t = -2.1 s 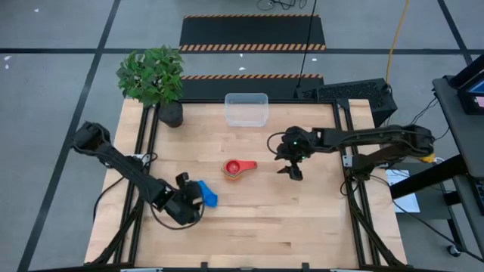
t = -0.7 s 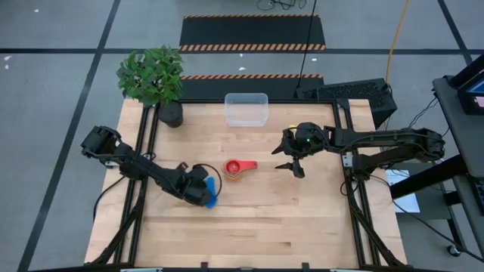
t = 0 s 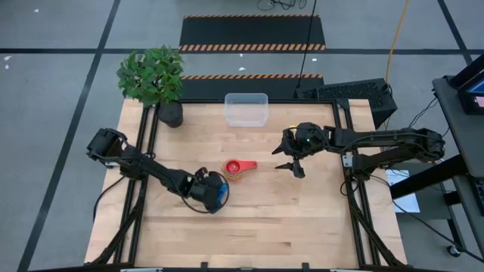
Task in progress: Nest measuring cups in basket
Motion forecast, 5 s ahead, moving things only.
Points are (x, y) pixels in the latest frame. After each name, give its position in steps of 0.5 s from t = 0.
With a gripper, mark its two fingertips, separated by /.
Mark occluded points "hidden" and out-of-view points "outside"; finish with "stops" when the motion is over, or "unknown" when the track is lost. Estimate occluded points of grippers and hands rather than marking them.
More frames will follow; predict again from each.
blue measuring cup: (217, 200) (222, 212) (221, 213) (221, 213) (221, 213) (224, 219) (227, 224) (226, 222) (229, 218) (231, 213) (233, 211)
robot's left gripper: (216, 188)/(218, 192) (227, 204)/(227, 208) (229, 200)/(230, 205) (233, 193)/(239, 201) (218, 194)/(225, 200) (223, 201)/(229, 207) (236, 210)/(239, 218) (225, 223)/(225, 233) (224, 235)/(224, 236) (234, 222)/(234, 223) (228, 225)/(228, 225)
robot's right gripper: (275, 167)/(272, 154) (275, 167)/(272, 154) (274, 176)/(269, 163) (275, 177)/(270, 163) (275, 177)/(270, 163) (275, 177)/(270, 163) (275, 177)/(270, 163) (274, 190)/(269, 176) stops

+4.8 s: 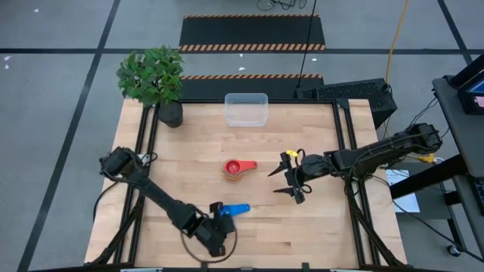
blue measuring cup: (233, 211) (233, 211) (233, 211) (230, 217) (227, 229) (232, 233) (237, 234) (244, 234) stops
robot's left gripper: (232, 229)/(232, 230) (222, 218)/(222, 218) (218, 215)/(218, 215) (218, 214)/(218, 214) (215, 213)/(216, 214) (216, 235)/(216, 235) (233, 237)/(233, 237) (241, 240)/(241, 241) (245, 222)/(245, 225) (249, 216)/(248, 230) (248, 219)/(245, 227)
robot's right gripper: (273, 191)/(268, 177) (272, 192)/(268, 177) (275, 205)/(268, 192) (257, 214)/(249, 204) (248, 216)/(241, 209) (247, 217)/(240, 210) (246, 210)/(241, 201) (261, 234)/(253, 222) (267, 239)/(259, 227) (276, 222)/(269, 209) (291, 214)/(285, 199)

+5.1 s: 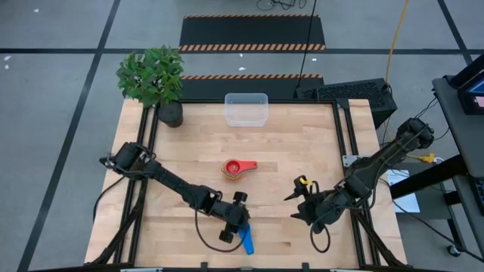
blue measuring cup: (245, 235) (248, 230) (248, 219) (244, 198) (242, 198) (240, 201) (242, 199) (242, 199) (242, 197) (241, 189) (241, 179)
robot's left gripper: (249, 218)/(245, 228) (248, 221)/(244, 229) (244, 205)/(244, 206) (237, 188)/(237, 189) (236, 191)/(236, 192) (236, 192)/(236, 193) (236, 191)/(236, 192) (236, 191)/(236, 192) (235, 190)/(236, 193) (230, 178)/(232, 186) (220, 177)/(223, 185)
robot's right gripper: (291, 215)/(285, 200) (291, 215)/(285, 200) (290, 211)/(285, 197) (278, 206)/(276, 198) (265, 202)/(262, 202) (258, 202)/(256, 202) (255, 204)/(254, 204) (249, 204)/(249, 204) (249, 201)/(249, 201) (248, 193)/(248, 193) (247, 182)/(247, 182)

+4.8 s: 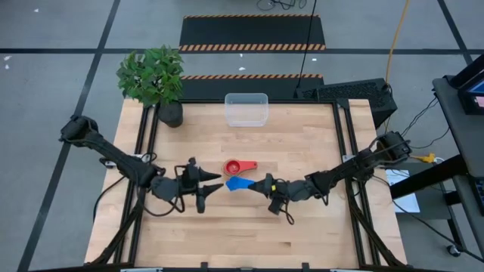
blue measuring cup: (241, 184) (241, 172) (240, 170) stops
robot's right gripper: (249, 187)/(249, 187) (249, 174)/(249, 174) (250, 167)/(250, 167) (246, 164)/(246, 164) (247, 165)/(246, 164) (247, 164)/(247, 159) (250, 164)/(249, 157) (250, 160)/(250, 152) (243, 173)/(240, 158) (248, 171)/(246, 156) (248, 172)/(246, 161)

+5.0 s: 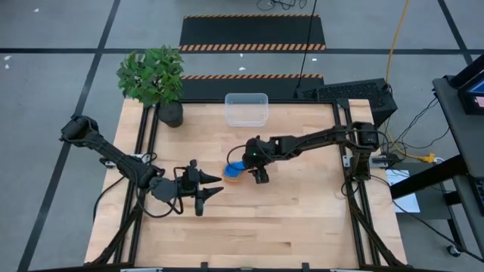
blue measuring cup: (238, 168) (239, 170) (240, 172) (240, 172) (239, 172) (239, 172) (238, 172) (238, 172) (239, 172) (237, 178) (237, 157)
red measuring cup: (238, 170) (238, 172) (238, 173) (238, 174) (238, 174) (238, 174) (238, 174) (238, 174) (238, 174) (237, 178) (237, 157)
orange measuring cup: (236, 173) (236, 175) (236, 175) (236, 176) (236, 176) (236, 176) (236, 176) (236, 176) (236, 176) (236, 181) (235, 159)
robot's right gripper: (248, 172)/(246, 161) (248, 179)/(247, 170) (251, 179)/(250, 166) (252, 182)/(250, 170) (250, 183)/(247, 171) (252, 180)/(250, 168) (253, 179)/(252, 167) (252, 181)/(251, 169) (251, 183)/(249, 171) (250, 180)/(249, 174) (248, 169)/(247, 163)

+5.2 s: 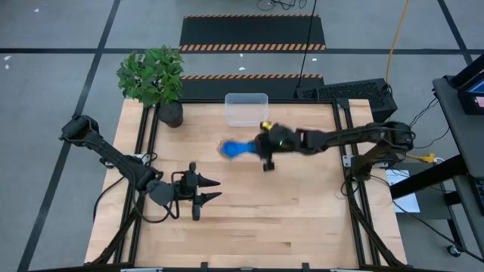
blue measuring cup: (237, 148) (240, 108) (243, 104) (244, 106) stops
red measuring cup: (237, 149) (239, 109) (242, 105) (243, 108) stops
orange measuring cup: (235, 150) (237, 111) (240, 107) (242, 110) stops
robot's left gripper: (220, 184)/(222, 193) (223, 178)/(224, 187) (224, 174)/(225, 184) (224, 174)/(225, 184) (224, 174)/(225, 184) (224, 174)/(225, 184) (224, 174)/(225, 184) (224, 175)/(225, 185) (221, 172)/(222, 178) (222, 177)/(222, 177) (213, 176)/(213, 177)
robot's right gripper: (249, 152)/(248, 146) (250, 113)/(250, 107) (254, 107)/(254, 102) (253, 111)/(253, 106) (253, 112)/(254, 107) (254, 113)/(254, 108) (254, 113)/(254, 105) (255, 115)/(255, 105) (268, 153)/(267, 145) (281, 172)/(281, 172) (288, 176)/(288, 176)

